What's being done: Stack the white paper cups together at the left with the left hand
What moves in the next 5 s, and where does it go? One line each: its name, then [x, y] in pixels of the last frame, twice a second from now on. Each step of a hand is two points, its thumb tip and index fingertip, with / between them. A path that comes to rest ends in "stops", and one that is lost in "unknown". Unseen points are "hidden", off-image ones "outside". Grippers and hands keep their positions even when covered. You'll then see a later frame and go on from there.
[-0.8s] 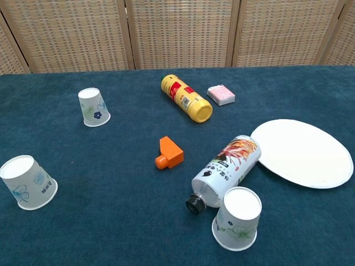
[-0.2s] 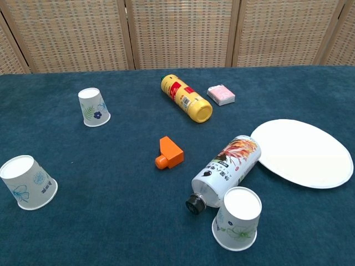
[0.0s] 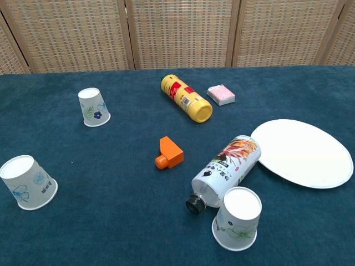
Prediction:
white paper cup with blue flowers: [94, 108] [94, 108] [94, 108] [93, 106] [84, 98] [35, 100] [1, 133] [3, 149] [9, 158] [27, 179] [27, 179]
five-fingered robot hand: outside [51, 93]/[75, 50] [71, 100]/[87, 71] [86, 104]/[96, 86] [74, 96]/[84, 76] [36, 86]/[52, 62] outside [0, 147]/[2, 122] [0, 151]/[10, 127] [0, 97]/[63, 55] [93, 151]/[176, 113]

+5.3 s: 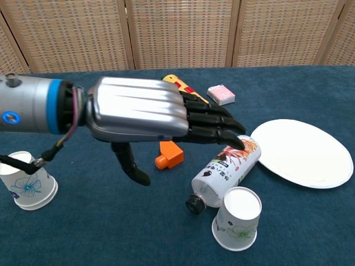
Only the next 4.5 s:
white paper cup with green flowers: [237, 219] [237, 219] [236, 219] [235, 213] [204, 136] [66, 102] [12, 122] [3, 147] [12, 161] [22, 172]
five-fingered robot hand: [148, 183]/[243, 148] [199, 211]/[290, 181] [207, 220]/[262, 210] [217, 213]/[252, 201] [184, 139]/[219, 117] [43, 106]/[73, 82] [2, 123]/[11, 100] [0, 147]/[2, 123] [0, 158]/[24, 132] [0, 139]/[47, 103]

